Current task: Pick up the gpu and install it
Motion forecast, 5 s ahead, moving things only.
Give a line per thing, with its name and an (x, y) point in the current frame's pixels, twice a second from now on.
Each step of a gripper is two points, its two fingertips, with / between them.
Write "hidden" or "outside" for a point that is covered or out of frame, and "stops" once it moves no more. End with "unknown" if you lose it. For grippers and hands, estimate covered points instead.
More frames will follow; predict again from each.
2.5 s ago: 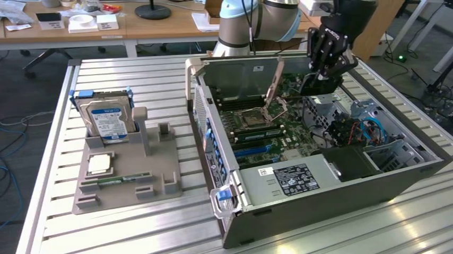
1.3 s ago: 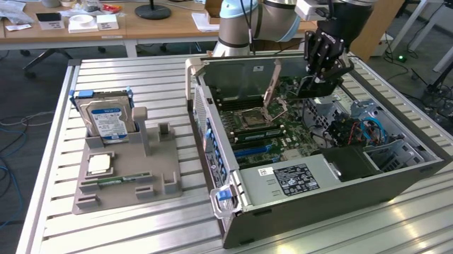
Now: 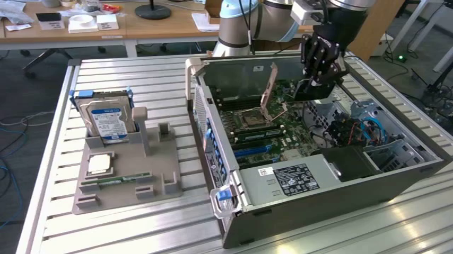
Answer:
graphics card with metal bracket: (297, 87) (296, 88) (295, 89) (295, 89) (294, 90) (293, 91) (292, 92) (292, 93) (290, 95) (288, 97) (286, 98)
gripper: (267, 83)/(271, 88) (267, 83)/(270, 88) (266, 84)/(270, 89) (265, 85)/(269, 90) (265, 85)/(269, 91) (265, 86)/(268, 91) (265, 87)/(268, 92) (264, 88)/(267, 93) (262, 91)/(265, 96) stops

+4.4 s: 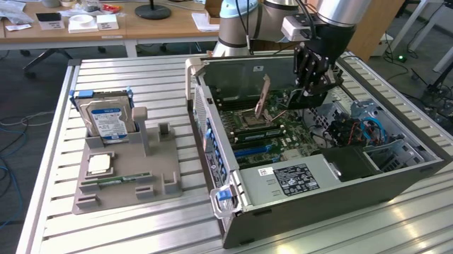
graphics card with metal bracket: (288, 97) (286, 98) (284, 99) (283, 100) (283, 100) (283, 100) (283, 101) stops
gripper: (261, 92)/(264, 97) (260, 93)/(263, 98) (258, 94)/(261, 99) (256, 95)/(260, 100) (256, 96)/(260, 101) stops

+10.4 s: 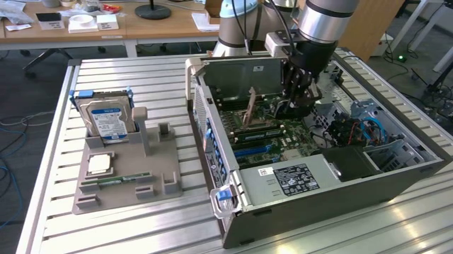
graphics card with metal bracket: (274, 108) (273, 110) (271, 111) (271, 112) (270, 113) (270, 113) (269, 114) stops
gripper: (249, 104)/(252, 109) (248, 106)/(251, 111) (247, 107)/(250, 113) (246, 108)/(249, 113) (245, 108)/(249, 114) (245, 109)/(248, 114) stops

